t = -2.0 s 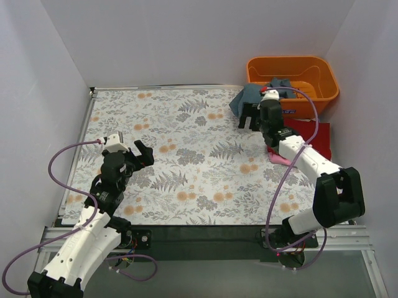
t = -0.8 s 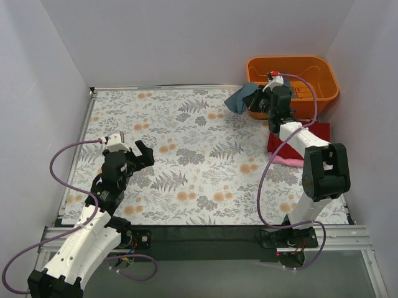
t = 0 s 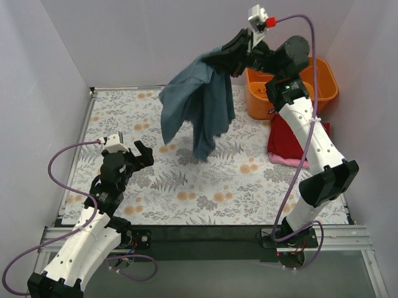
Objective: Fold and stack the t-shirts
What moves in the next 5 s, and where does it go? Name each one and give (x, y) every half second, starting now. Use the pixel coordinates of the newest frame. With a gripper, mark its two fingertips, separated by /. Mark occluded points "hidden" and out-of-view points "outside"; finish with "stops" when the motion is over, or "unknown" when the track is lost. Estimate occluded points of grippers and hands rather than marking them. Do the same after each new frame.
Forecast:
blue-gray t-shirt: (198, 101) (189, 172) stops
robot's left gripper: (138, 158)/(149, 144) (141, 160)/(152, 145) (176, 171)/(189, 160) (186, 176)/(199, 169) (189, 169)/(199, 162) (193, 162)/(200, 156) (197, 160)/(200, 158) (200, 162)/(205, 158) (195, 162)/(201, 157) (196, 163)/(201, 159) (199, 164)/(205, 159)
robot's right gripper: (204, 56)/(204, 55) (231, 135)/(241, 134) (230, 156)/(240, 154) (230, 164)/(240, 162) (229, 166)/(238, 164) stops

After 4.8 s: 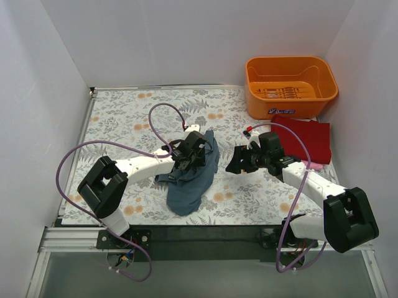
robot's left gripper: (199, 163)/(204, 159) (200, 164)/(207, 160) (203, 161)/(203, 161) (201, 157)/(201, 157) (220, 165)/(223, 163) (198, 171)/(211, 162) (183, 186)/(190, 174) (187, 185)/(191, 177) (189, 186)/(193, 177) (191, 179)/(191, 179) (174, 133)/(174, 132)
robot's right gripper: (227, 168)/(236, 166) (227, 168)/(236, 166) (226, 168)/(236, 167) (218, 172)/(226, 171) (233, 159)/(244, 159) (233, 165)/(243, 164) (229, 169)/(239, 167) (229, 169)/(239, 167) (229, 169)/(239, 167) (228, 169)/(238, 167) (221, 171)/(229, 168)

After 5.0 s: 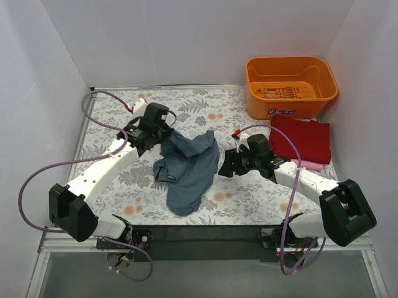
blue-gray t-shirt: (188, 168) (183, 161) (172, 122) (171, 98) (188, 148) (192, 148) stops
robot's left gripper: (170, 129)/(170, 129) (147, 114)/(147, 114) (102, 64)/(102, 64) (90, 64)/(90, 64) (115, 158)/(115, 158) (122, 164)/(122, 164) (127, 163)/(127, 163) stops
robot's right gripper: (219, 172)/(228, 169) (203, 173)/(208, 171) (220, 117)/(220, 117) (245, 99)/(246, 98) (236, 168)/(244, 165) (217, 137)/(225, 134) (207, 123)/(214, 120) (204, 124)/(209, 122) (206, 122)/(207, 122) (200, 128)/(203, 127) (204, 132)/(207, 131)

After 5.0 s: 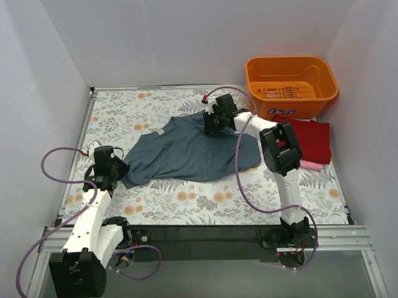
blue-gray t-shirt: (192, 149) (192, 149) (192, 146) (192, 144) (193, 155) (193, 165) (191, 159) (189, 149) (187, 139) stops
robot's left gripper: (128, 164)/(128, 164) (129, 164)/(129, 164) (129, 164)/(129, 164) (106, 117)/(106, 117) (104, 144)/(104, 144) (117, 157)/(117, 157) (120, 157)/(120, 157) (114, 133)/(114, 132) (119, 155)/(119, 155) (120, 159)/(120, 159) (120, 159)/(120, 159)
robot's right gripper: (204, 132)/(207, 130) (198, 130)/(202, 128) (201, 126)/(201, 126) (228, 108)/(228, 108) (251, 185)/(254, 183) (239, 177)/(247, 176) (227, 165)/(235, 164) (219, 125)/(228, 123) (234, 158)/(240, 157) (234, 161)/(239, 160) (232, 159)/(234, 158)

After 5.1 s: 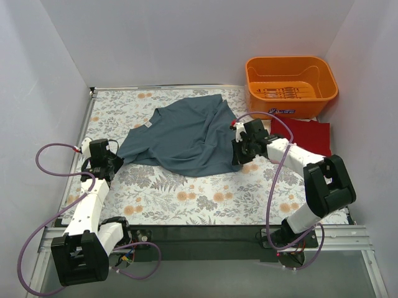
blue-gray t-shirt: (187, 137) (190, 140) (190, 140) (190, 140) (187, 134) (181, 117) (163, 101) (164, 140) (171, 156) (179, 153) (187, 149)
robot's left gripper: (120, 159)/(120, 159) (120, 159)/(120, 159) (120, 159)/(120, 159) (120, 159)/(120, 159) (120, 159)/(120, 159) (110, 121)/(110, 121) (49, 46)/(49, 46) outside (96, 65)/(96, 65) (121, 90)/(121, 90) (125, 95)/(125, 95)
robot's right gripper: (233, 163)/(233, 163) (241, 183)/(241, 183) (238, 179)/(243, 178) (235, 179)/(240, 177) (235, 182)/(239, 180) (237, 142)/(237, 142) (278, 64)/(278, 64) (316, 62)/(316, 62) (248, 81)/(248, 81) (246, 98)/(246, 98) (246, 93)/(246, 93)

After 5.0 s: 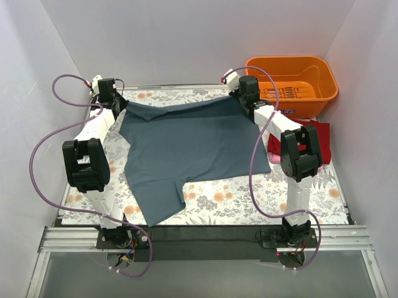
blue-gray t-shirt: (187, 149) (187, 153) (187, 157) (187, 158) (187, 158) (187, 159) (187, 160) (187, 161) (185, 161) stops
robot's left gripper: (124, 102)/(124, 102) (125, 125)/(125, 125) (126, 133)/(126, 132) (124, 154)/(123, 139) (118, 154)/(119, 142) (118, 156)/(121, 146) (120, 152)/(122, 144) (120, 145)/(121, 139) (113, 140)/(115, 136) (111, 135)/(115, 127) (110, 143)/(111, 128)
robot's right gripper: (247, 92)/(247, 92) (249, 104)/(249, 104) (251, 104)/(251, 104) (228, 114)/(238, 105) (171, 178)/(172, 172) (179, 198)/(179, 194) (187, 202)/(187, 198) (188, 204)/(188, 200) (191, 207)/(191, 203) (182, 203)/(182, 197) (153, 196)/(154, 185)

